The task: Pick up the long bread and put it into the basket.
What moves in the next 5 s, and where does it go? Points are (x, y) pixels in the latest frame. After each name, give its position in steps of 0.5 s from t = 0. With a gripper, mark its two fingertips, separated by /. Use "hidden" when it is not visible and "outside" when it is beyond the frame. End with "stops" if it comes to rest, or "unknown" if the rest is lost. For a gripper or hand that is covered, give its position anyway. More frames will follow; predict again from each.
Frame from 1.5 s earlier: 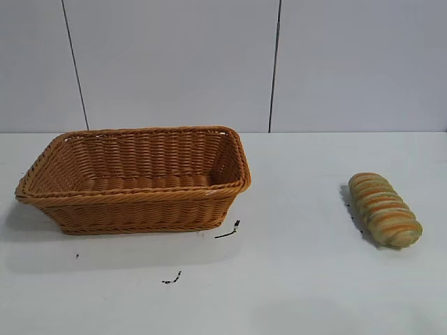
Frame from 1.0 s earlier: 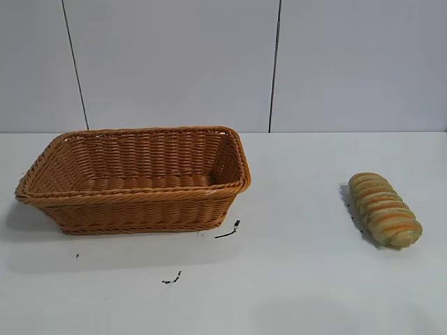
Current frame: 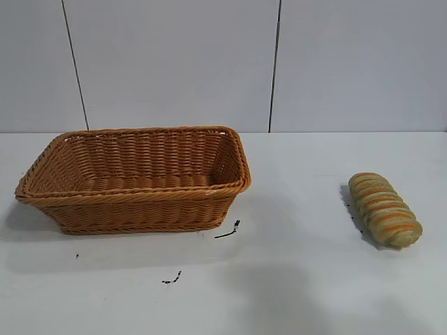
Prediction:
long striped bread loaf: (384, 209) (384, 209) (384, 209) (384, 209) (384, 209) (384, 209) (384, 209) (388, 198) (395, 171) (387, 136) (314, 73)
black robot gripper: outside outside (369, 156)/(441, 157) (364, 171)/(435, 171) (356, 196)/(424, 195) (350, 210)/(416, 209) (350, 214)/(415, 213) (357, 202)/(415, 200) (375, 175)/(416, 170) (375, 141)/(402, 133) (304, 80)/(328, 71)

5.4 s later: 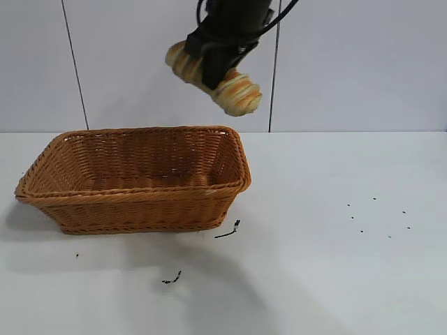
long striped bread loaf: (213, 78) (142, 108) (143, 135) (130, 179) stops
black robot gripper: (211, 89)/(226, 77) (145, 122)/(156, 109) (137, 163)/(157, 146) (129, 177)/(155, 158) (112, 113)/(162, 84) (201, 90)/(260, 85) (312, 84)/(372, 84) (343, 73)/(409, 76) outside outside outside

